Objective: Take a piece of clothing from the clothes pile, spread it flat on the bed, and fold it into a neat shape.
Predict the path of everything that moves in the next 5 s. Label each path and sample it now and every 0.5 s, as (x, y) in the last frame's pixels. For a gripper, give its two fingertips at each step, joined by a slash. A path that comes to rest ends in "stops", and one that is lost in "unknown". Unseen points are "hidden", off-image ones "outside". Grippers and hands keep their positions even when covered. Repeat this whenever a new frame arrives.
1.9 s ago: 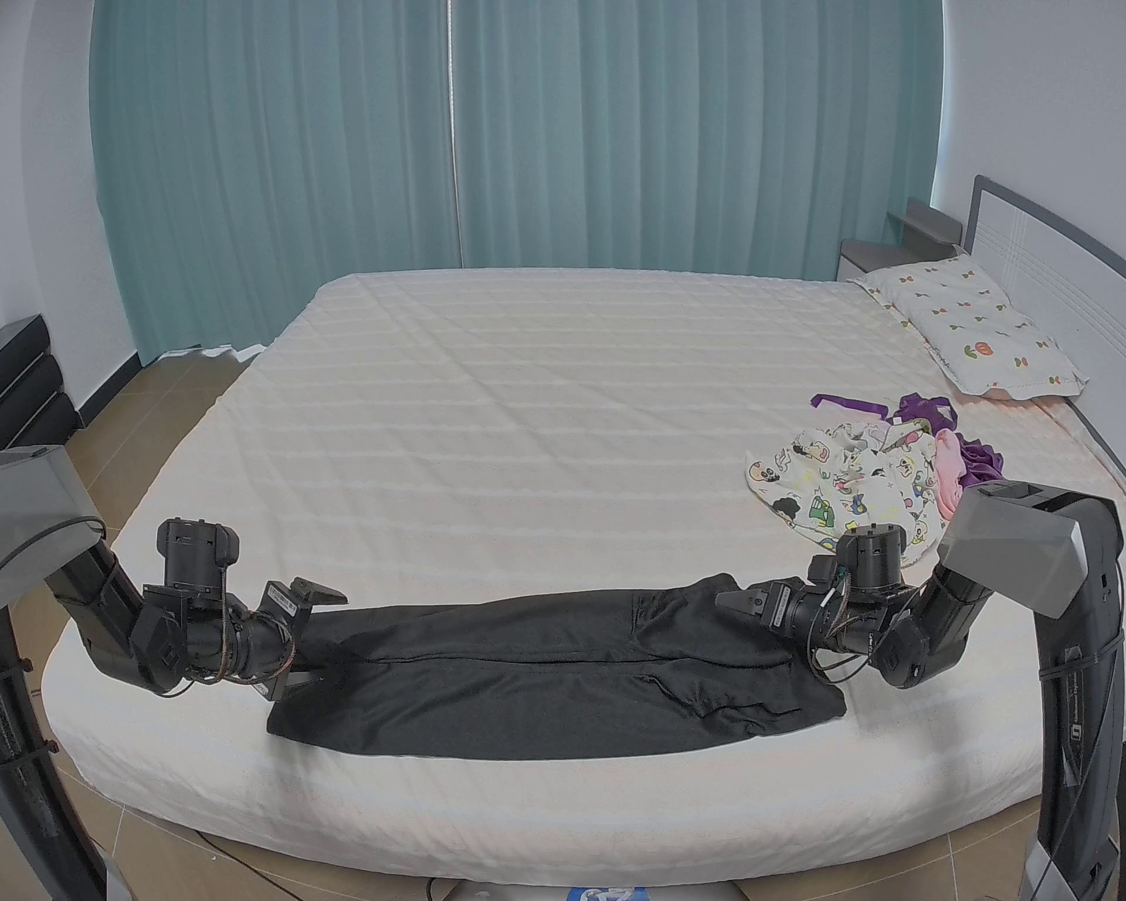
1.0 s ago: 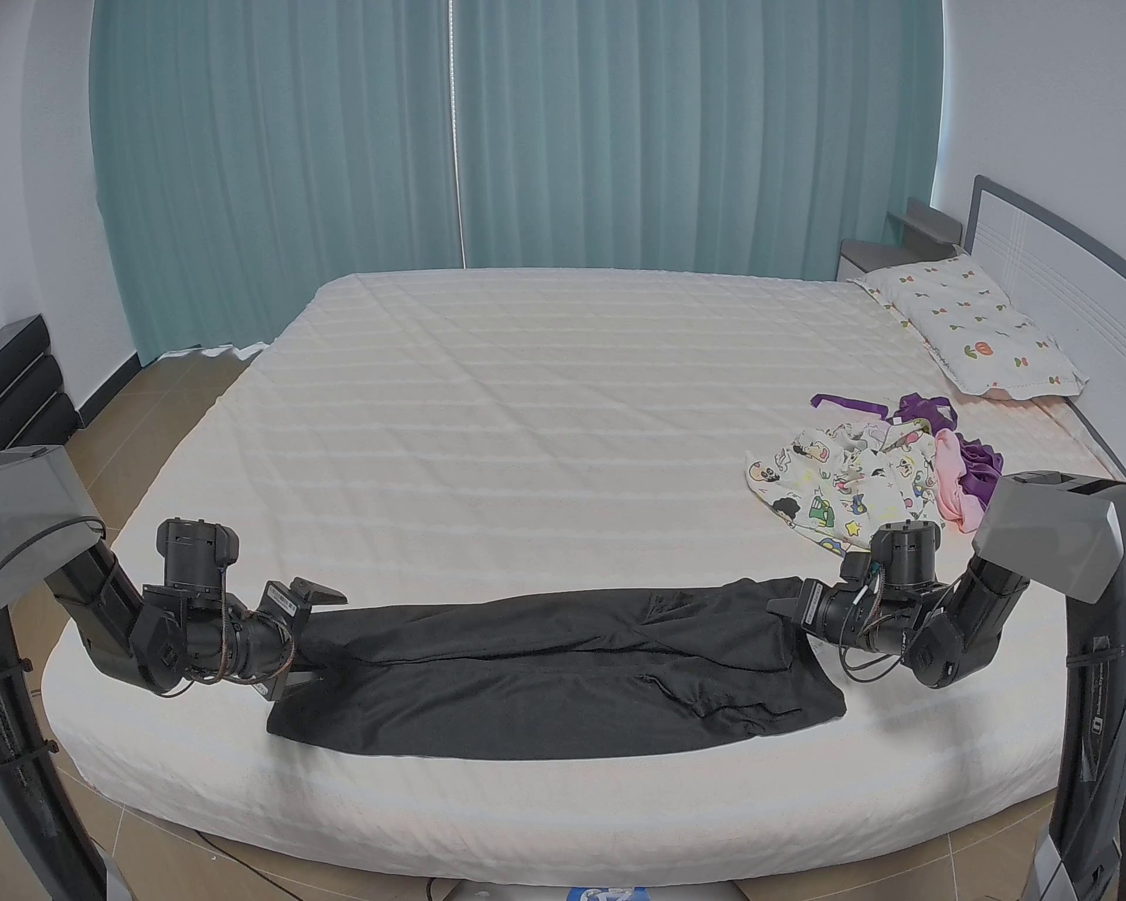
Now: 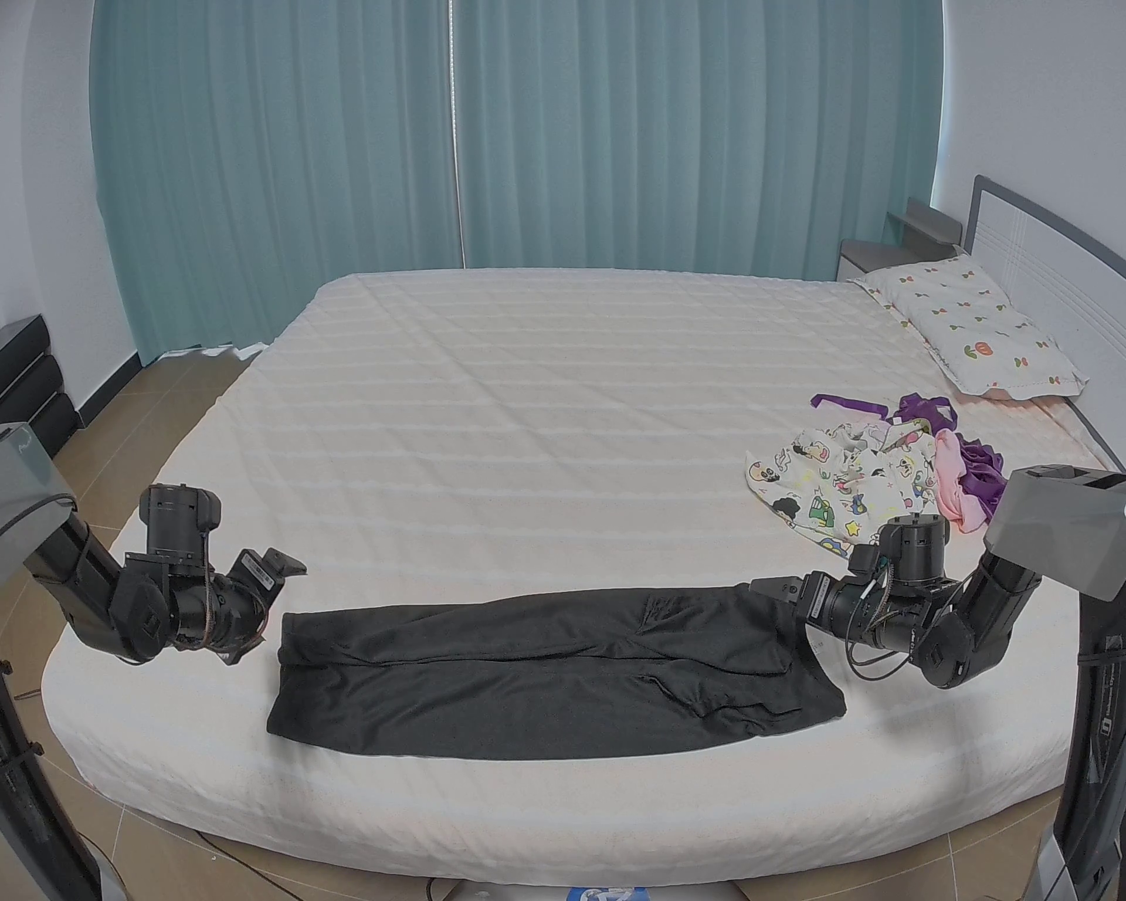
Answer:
black trousers: (565, 672) (565, 672) (565, 653) (565, 649) (565, 648) (565, 648) (559, 653) stops
robot's left gripper: (268, 643)/(310, 579) (278, 676)/(326, 617) (276, 682)/(326, 625) (277, 702)/(334, 656) (277, 720)/(336, 678) (298, 707)/(302, 704) (282, 736)/(286, 735) (248, 733)/(304, 706) (266, 650)/(313, 587) (284, 675)/(334, 616) (300, 652)/(303, 649)

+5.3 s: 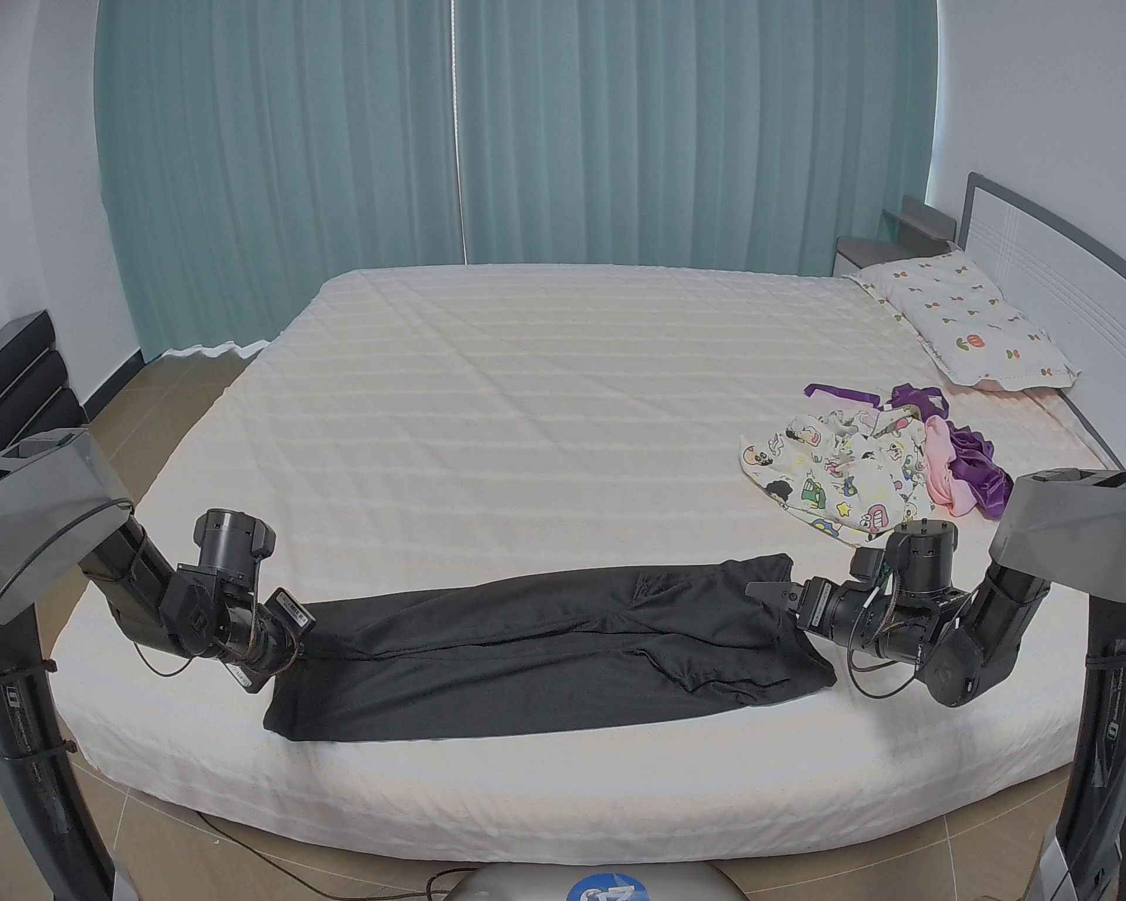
black trousers: (558, 655) (558, 655) (558, 655) (557, 654) (554, 653) (551, 651) (551, 651) (551, 651) (548, 643) (540, 623) (545, 631)
robot's left gripper: (297, 647)/(300, 644) (269, 662)/(318, 603) (291, 640)/(303, 626) (287, 596)/(290, 592) (284, 584)/(286, 580) (282, 571)/(284, 567) (282, 571)/(284, 567) (282, 571)/(284, 567) (282, 565)/(284, 561) (267, 507)/(268, 502) (280, 576)/(282, 573)
robot's right gripper: (752, 583)/(799, 605) (751, 583)/(799, 605) (751, 584)/(799, 606) (738, 582)/(784, 611) (730, 583)/(783, 621) (728, 599)/(785, 636) (702, 611)/(762, 647) (705, 592)/(759, 632) (733, 586)/(736, 589) (764, 487)/(766, 491) (765, 549)/(768, 552)

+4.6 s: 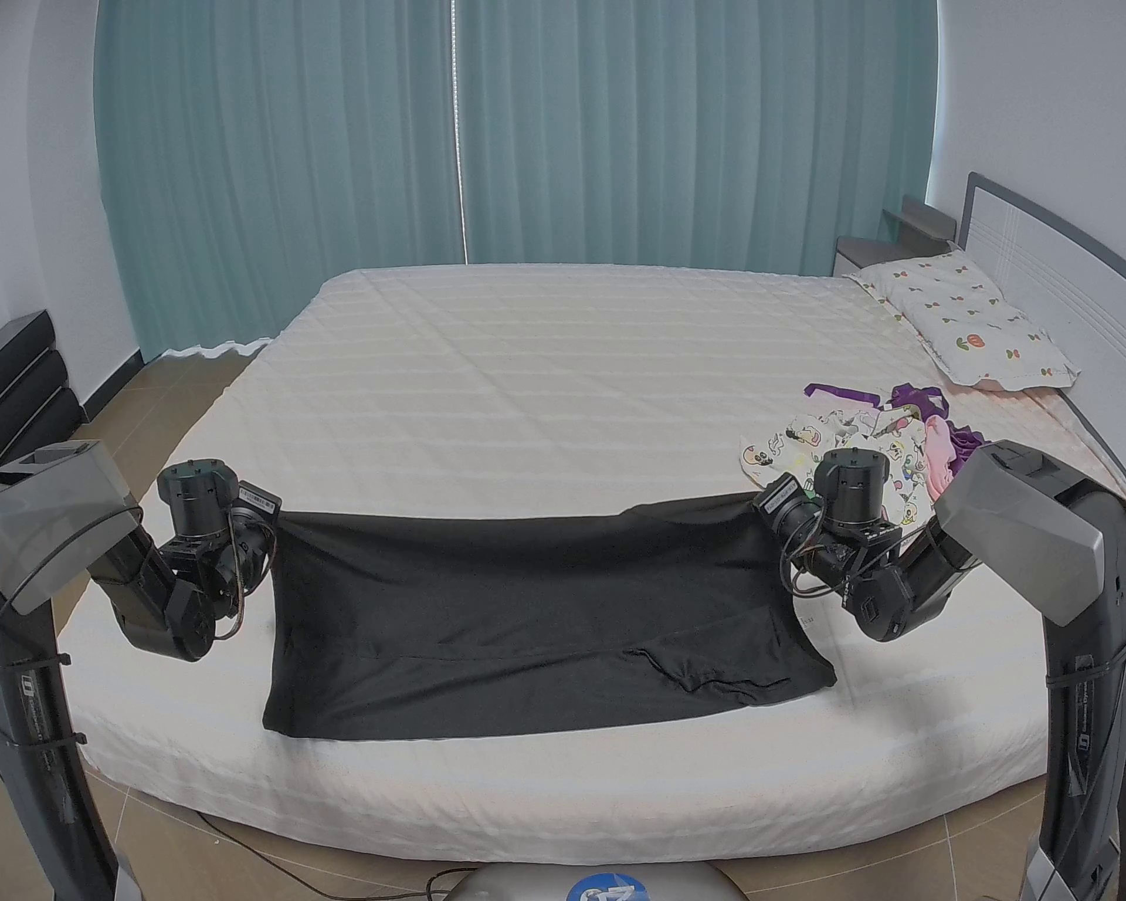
black trousers: (538, 619) (547, 634) (556, 649) stops
robot's left gripper: (270, 518)/(271, 514) (282, 587)/(284, 584) (293, 626)/(295, 623) (292, 642)/(295, 640) (289, 645)/(296, 639) (257, 657)/(305, 607) (276, 644)/(306, 578) (277, 646)/(304, 579) stops
robot's right gripper: (763, 500)/(765, 504) (765, 556)/(768, 558) (767, 585)/(770, 587) (767, 597)/(770, 599) (760, 601)/(775, 609) (755, 560)/(811, 596) (733, 508)/(780, 550) (711, 537)/(757, 573) (716, 541)/(762, 575) (746, 570)/(750, 572) (760, 577)/(764, 579)

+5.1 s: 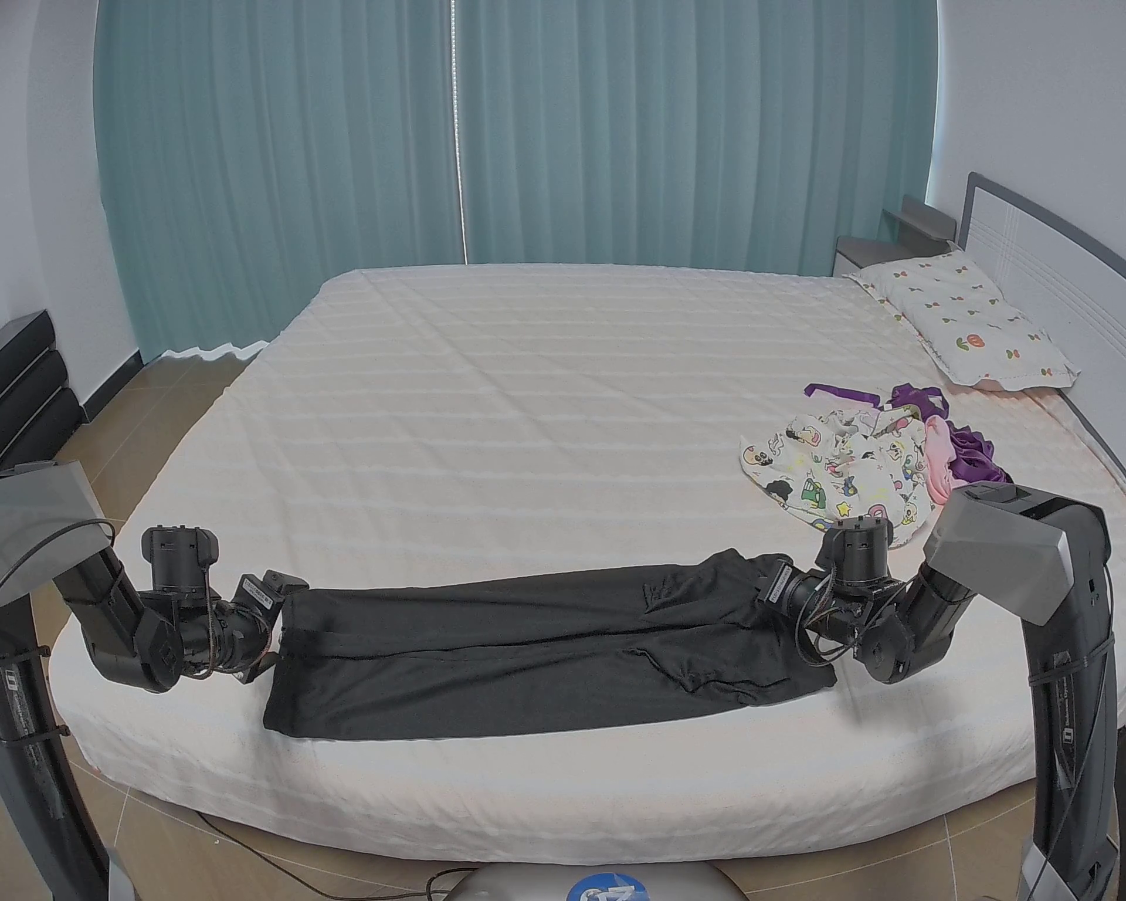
black trousers: (556, 651) (556, 651) (556, 651) (556, 651) (556, 651) (547, 652) (532, 654) (513, 656) (511, 656) (503, 655) (493, 658)
robot's left gripper: (279, 653)/(306, 586) (274, 652)/(303, 586) (253, 644)/(307, 606) (268, 649)/(327, 627) (275, 656)/(334, 636) (299, 655)/(304, 653) (268, 640)/(273, 638) (236, 625)/(240, 622) (281, 626)/(286, 623) (302, 622)/(307, 620) (301, 625)/(306, 623)
robot's right gripper: (763, 578)/(767, 580) (743, 551)/(795, 582) stops

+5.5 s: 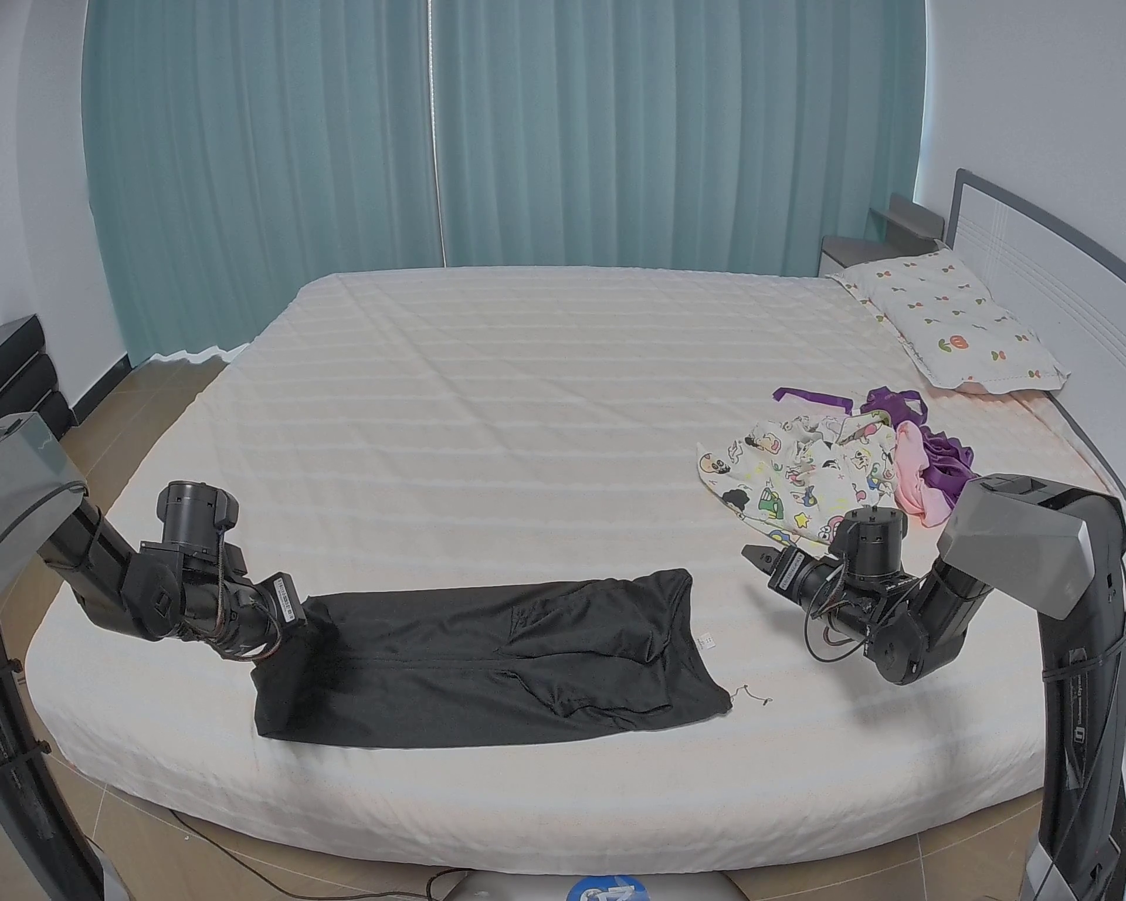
black trousers: (491, 663) (489, 635) (487, 630) (448, 627) (400, 625) (384, 629) (382, 630) (386, 614) (387, 606) (421, 610) (490, 615)
robot's left gripper: (299, 623)/(305, 620) (296, 601)/(301, 597) (317, 603)/(322, 600) (348, 593)/(354, 590) (390, 565)/(395, 562) (439, 556)/(450, 548) (427, 577)/(491, 520) (359, 608)/(409, 536) (343, 618)/(386, 541) (327, 626)/(361, 545) (315, 622)/(344, 540)
robot's right gripper: (749, 545)/(801, 578) (749, 545)/(800, 578) (749, 545)/(800, 577) (749, 546)/(800, 578) (748, 547)/(800, 578) (746, 550)/(798, 580) (746, 551)/(798, 582) (745, 552)/(797, 582) (741, 547)/(793, 577) (726, 550)/(780, 579) (688, 561)/(747, 587)

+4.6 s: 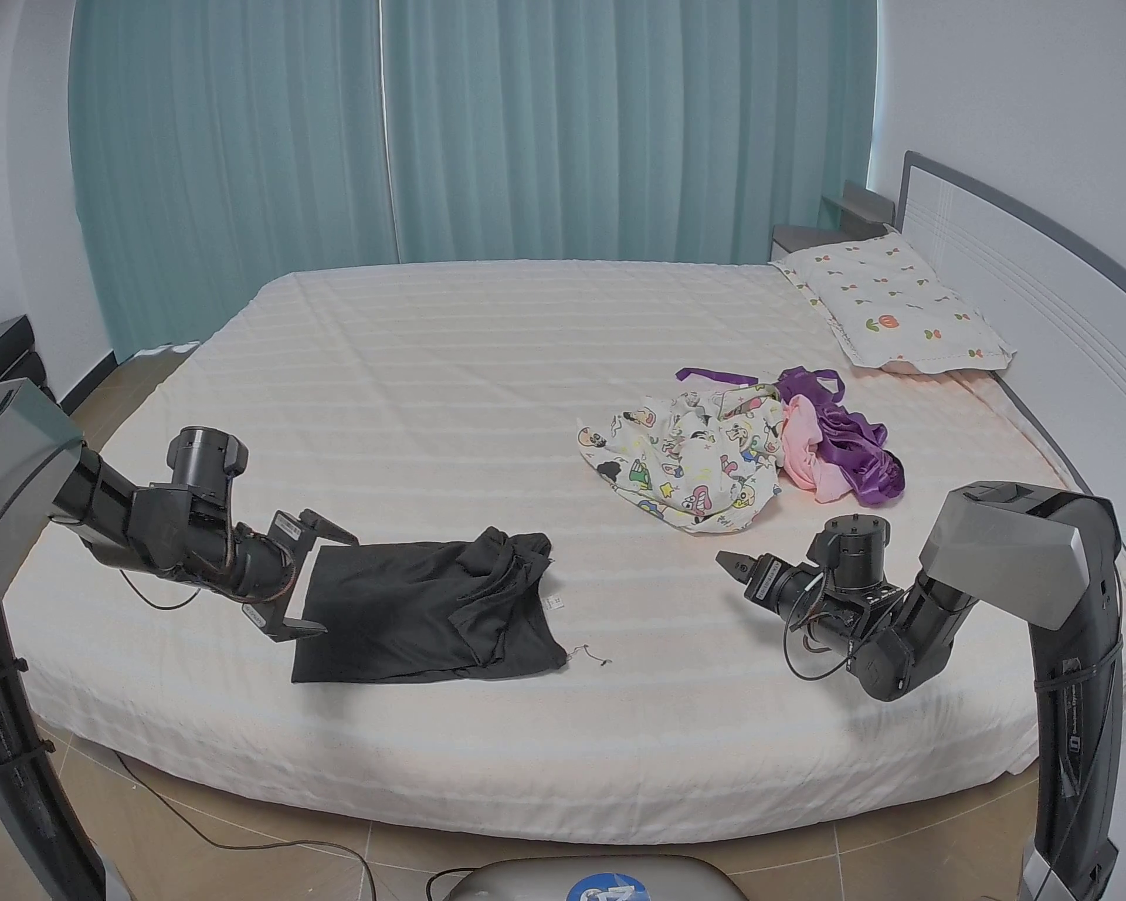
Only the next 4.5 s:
black trousers: (429, 611) (505, 616) (579, 617) (614, 624) (616, 626) (617, 625) (620, 625) (623, 625) (625, 625) (628, 648)
robot's right gripper: (718, 552)/(773, 581) (677, 567)/(737, 591) (645, 585)/(711, 603) (653, 601)/(724, 610) (697, 621)/(701, 621) (732, 632)/(736, 632) (758, 640)/(761, 641) (734, 641)/(798, 641) (740, 569)/(795, 595) (734, 542)/(783, 573)

